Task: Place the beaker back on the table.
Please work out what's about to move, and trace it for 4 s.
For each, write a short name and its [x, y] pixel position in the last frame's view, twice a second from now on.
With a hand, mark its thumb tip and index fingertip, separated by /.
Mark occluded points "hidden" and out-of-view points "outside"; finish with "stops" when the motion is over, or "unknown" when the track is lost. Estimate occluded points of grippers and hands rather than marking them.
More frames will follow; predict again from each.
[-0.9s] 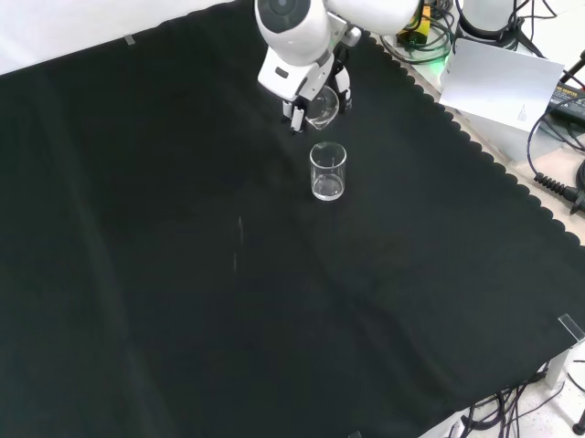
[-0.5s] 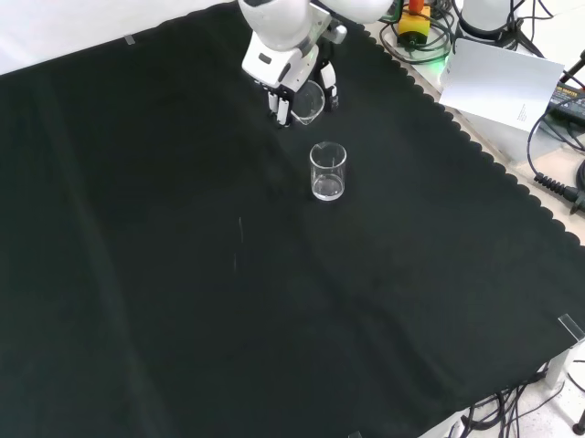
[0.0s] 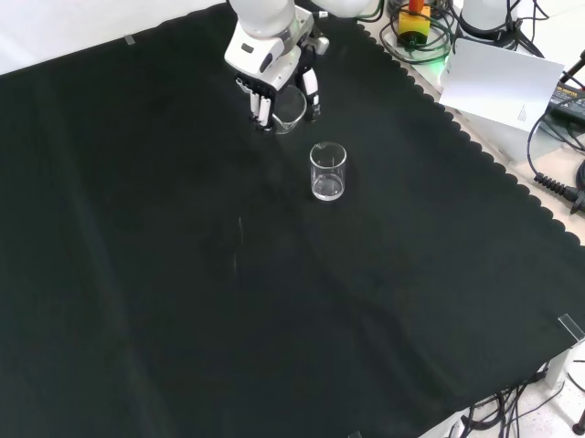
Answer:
clear glass beaker with spout: [287, 109] [271, 130] [252, 149] [239, 164] [235, 168] [237, 173] [241, 177] stops
white robot hand: [314, 118]/[264, 130] [299, 137]/[249, 145] [280, 157]/[230, 162] [267, 170]/[218, 176] [262, 175]/[213, 181] [264, 181]/[215, 185] [267, 185]/[215, 190] [267, 174]/[207, 182] [267, 156]/[197, 164]

